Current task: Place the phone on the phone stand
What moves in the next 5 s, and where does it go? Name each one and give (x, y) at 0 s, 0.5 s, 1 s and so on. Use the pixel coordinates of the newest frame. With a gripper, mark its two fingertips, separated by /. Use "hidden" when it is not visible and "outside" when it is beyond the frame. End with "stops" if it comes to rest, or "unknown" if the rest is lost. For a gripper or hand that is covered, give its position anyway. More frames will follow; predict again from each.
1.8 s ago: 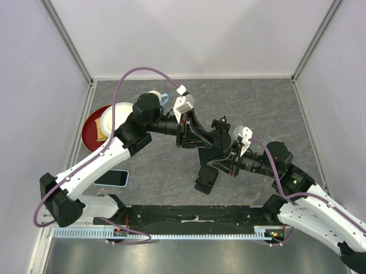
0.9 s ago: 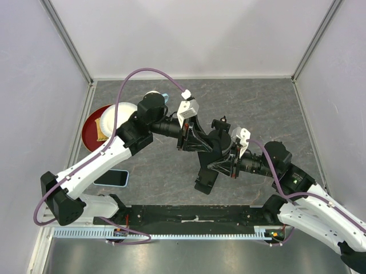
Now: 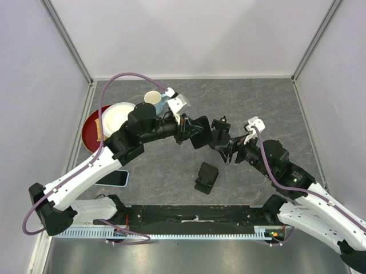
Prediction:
black phone: (201, 132) (198, 129) (195, 126) (193, 125) (196, 130) (197, 131) (198, 131) (197, 129) (197, 129) (198, 131) (204, 140)
black round-base phone stand: (220, 135) (219, 135) (219, 135) (218, 135) (209, 139) (198, 146) stops
robot's left gripper: (202, 126)/(203, 127) (192, 117)/(193, 119) (192, 117)/(193, 119) (192, 118)/(194, 119) (198, 126)/(199, 128) (196, 126)/(197, 127) (197, 125)/(198, 127) (197, 123)/(198, 125) (197, 124)/(198, 125) (198, 125)/(199, 127) (203, 136)/(203, 138)
robot's right gripper: (216, 146)/(230, 139) (226, 135)/(235, 134) (224, 131)/(232, 131) (227, 127)/(227, 127) (213, 135)/(213, 135) (205, 135)/(205, 135) (215, 135)/(219, 133) (213, 133)/(217, 131) (207, 132)/(212, 129) (208, 133)/(209, 132) (208, 133)/(208, 133)

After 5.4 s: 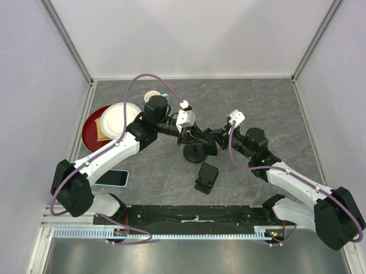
black phone: (209, 142) (213, 139) (213, 140) (210, 140) (206, 140) (203, 134) hidden hidden (186, 144) (182, 145) (180, 147)
black round-base phone stand: (198, 148) (198, 148) (198, 148) (197, 148) (196, 147) (194, 145) (187, 139) (184, 145) (180, 156) stops
robot's left gripper: (208, 140)/(208, 142) (214, 135)/(214, 137) (214, 135)/(214, 137) (210, 136)/(210, 138) (207, 135)/(207, 137) (202, 129)/(204, 130) (191, 115)/(193, 116) (194, 125)/(195, 126) (187, 141)/(188, 142) (183, 143)/(184, 145) (182, 144)/(182, 145)
robot's right gripper: (210, 132)/(210, 132) (210, 132)/(210, 132) (209, 133)/(209, 133) (208, 133)/(208, 133) (207, 131)/(207, 131) (210, 132)/(210, 132) (206, 132)/(206, 132) (216, 123)/(223, 121) (193, 148)/(198, 137) (183, 154)/(184, 146) (181, 153)/(182, 148)

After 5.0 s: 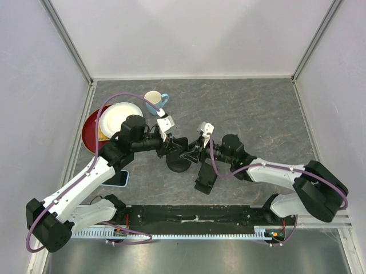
black phone: (180, 147) (181, 146) (183, 144) (182, 145) (179, 148) (174, 153) (172, 162) (177, 170) (176, 174) (176, 174) (176, 176)
black round-base phone stand: (178, 158) (180, 156) (180, 155) (180, 155) (179, 159) (177, 165) (176, 173) (180, 181) stops
robot's left gripper: (181, 144)/(182, 146) (182, 143)/(183, 145) (183, 142)/(184, 144) (184, 143)/(184, 145) (183, 145)/(184, 147) (175, 130)/(183, 143) (131, 111)/(148, 116) (130, 111)/(146, 115) (132, 112)/(147, 116) stops
robot's right gripper: (180, 153)/(183, 148) (181, 152)/(187, 147) (195, 145)/(203, 134) (185, 154)/(189, 142) (181, 153)/(182, 148) (178, 158)/(179, 152) (177, 170)/(179, 164) (181, 178)/(183, 172) (180, 181)/(183, 176) (180, 183)/(183, 175) (185, 185)/(193, 169)

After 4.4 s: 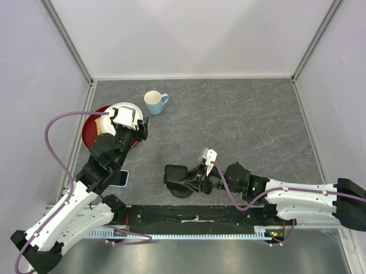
black folding phone stand: (206, 178) (206, 178) (206, 178) (206, 178) (206, 178) (206, 178) (208, 179) (214, 180) (214, 183) stops
robot's right gripper: (180, 181)/(183, 176) (183, 189)/(189, 172) (213, 161)/(229, 158) (203, 159)/(222, 160) (202, 159)/(221, 165) (200, 163)/(218, 169) (203, 163)/(218, 168) (211, 168)/(225, 168) (203, 170)/(216, 167) (203, 173)/(214, 170) (201, 174)/(219, 169)

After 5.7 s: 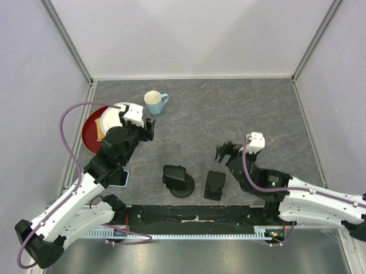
phone with light blue case: (111, 178) (111, 178) (111, 178) (111, 178) (111, 178) (111, 178) (111, 178) (111, 178) (113, 177) (127, 175) (129, 174)
robot's left gripper: (139, 115)/(154, 119) (138, 116)/(158, 120) (116, 143)/(133, 132) (118, 177)/(127, 159) (118, 187)/(124, 169) (123, 188)/(126, 169) (123, 188)/(124, 169) (122, 188)/(123, 171) (123, 184)/(124, 171) (135, 184)/(139, 171) (128, 183)/(132, 166)
robot's right gripper: (218, 145)/(238, 148) (222, 102)/(239, 110) (229, 111)/(245, 117) (232, 110)/(248, 115) stops

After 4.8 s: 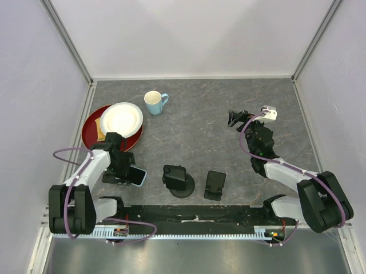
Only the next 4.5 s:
phone with light blue case: (129, 174) (129, 174) (129, 174) (128, 173) (124, 166) (136, 136) (159, 113) (156, 113) (157, 114) (161, 118)
robot's left gripper: (130, 183)/(134, 165) (127, 183)/(131, 166) (127, 182)/(131, 166) (127, 180)/(130, 167) (121, 174)/(124, 160) (126, 132)/(134, 124) (157, 112)/(167, 113) (150, 111)/(162, 113) (152, 113)/(164, 115) (156, 117)/(168, 119)
robot's right gripper: (231, 110)/(247, 113) (231, 110)/(247, 113) (231, 109)/(247, 112) (231, 109)/(247, 112) (231, 109)/(247, 112) (227, 111)/(243, 113) (198, 118)/(213, 111) (184, 88)/(200, 84) (173, 97)/(185, 92) (163, 104)/(174, 97)

